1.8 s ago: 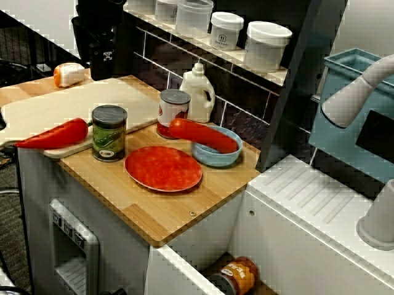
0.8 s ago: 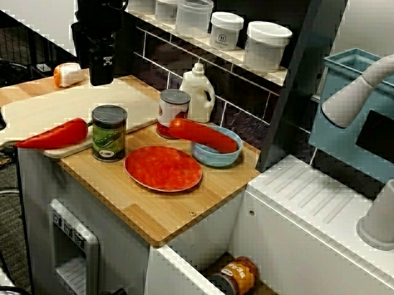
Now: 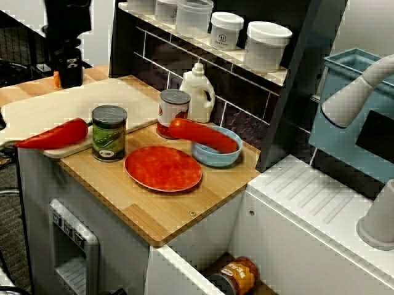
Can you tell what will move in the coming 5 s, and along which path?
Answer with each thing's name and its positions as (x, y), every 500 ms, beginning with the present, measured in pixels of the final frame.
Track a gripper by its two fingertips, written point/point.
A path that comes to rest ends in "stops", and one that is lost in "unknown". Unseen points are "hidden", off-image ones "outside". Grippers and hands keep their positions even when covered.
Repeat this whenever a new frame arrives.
red chili pepper: (57, 136) (57, 136) (57, 136) (57, 136) (57, 136) (57, 136) (57, 136) (58, 135) (56, 130) (73, 98) (87, 85)
black robot gripper: (72, 86)/(60, 69) (57, 99)/(46, 80) (53, 111)/(44, 90) (69, 125)/(56, 105) (71, 140)/(58, 119) (70, 142)/(57, 121) (71, 144)/(58, 123) (68, 148)/(58, 130) (63, 141)/(56, 128) (83, 108)/(75, 97) (97, 95)/(89, 86)

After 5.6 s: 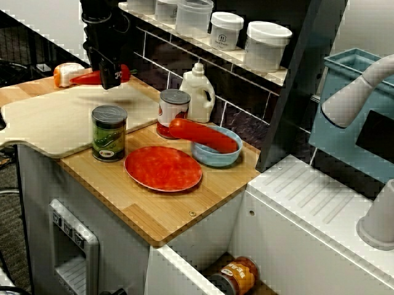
black robot gripper: (112, 87)/(104, 77) (113, 86)/(105, 76) (110, 85)/(102, 76) (109, 89)/(101, 79) (109, 90)/(101, 80) (109, 92)/(97, 76) (107, 90)/(94, 72) (103, 81)/(90, 64) (95, 57)/(83, 41) (93, 49)/(82, 33) (104, 36)/(96, 22)

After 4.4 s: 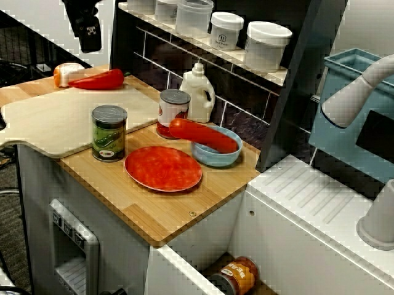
black robot gripper: (92, 51)/(81, 35) (100, 39)/(92, 24) (118, 25)/(111, 10) (150, 8)/(145, 0) (169, 4)/(168, 0) (167, 2)/(173, 0) (170, 2)/(181, 0) (176, 4)/(192, 0) (178, 15)/(195, 1) (175, 28)/(194, 4) (176, 33)/(189, 11)

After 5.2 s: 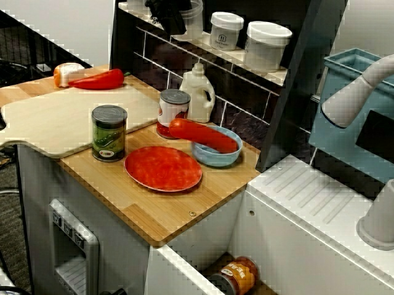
clear plastic container: (186, 19) (172, 13) (154, 13) (132, 15) (114, 17) (103, 37) (95, 55) (91, 73) (89, 83) (90, 85) (88, 87)
black robot gripper: (177, 34)/(187, 14) (165, 26)/(173, 9) (147, 25)/(155, 9) (124, 26)/(132, 10) (106, 28)/(114, 12) (95, 50)/(103, 32) (87, 68)/(95, 50) (84, 89)/(91, 71) (82, 98)/(90, 79) (84, 96)/(91, 78) (81, 99)/(92, 79)

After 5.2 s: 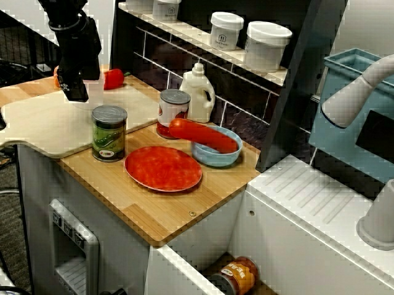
black robot gripper: (79, 101)/(92, 79) (78, 100)/(91, 78) (78, 88)/(93, 68) (78, 77)/(94, 58) (69, 81)/(86, 62) (58, 89)/(76, 69) (54, 93)/(72, 73) (50, 97)/(69, 77) (47, 101)/(66, 80) (48, 103)/(63, 86) (52, 104)/(62, 94)

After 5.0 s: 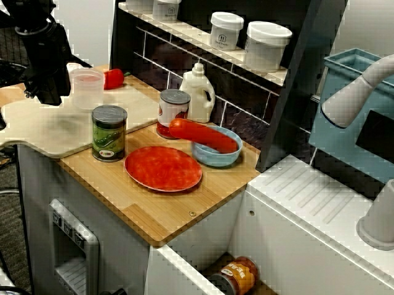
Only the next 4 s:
clear plastic container: (87, 88) (87, 88) (87, 88) (90, 88) (91, 88) (93, 87) (95, 86) (98, 85) (100, 84)
black robot gripper: (52, 104)/(62, 94) (57, 102)/(63, 98) (62, 99)/(68, 95) (72, 99)/(77, 95) (79, 100)/(84, 95) (85, 100)/(90, 95) (87, 99)/(92, 95) (78, 108)/(85, 95) (68, 117)/(79, 95)

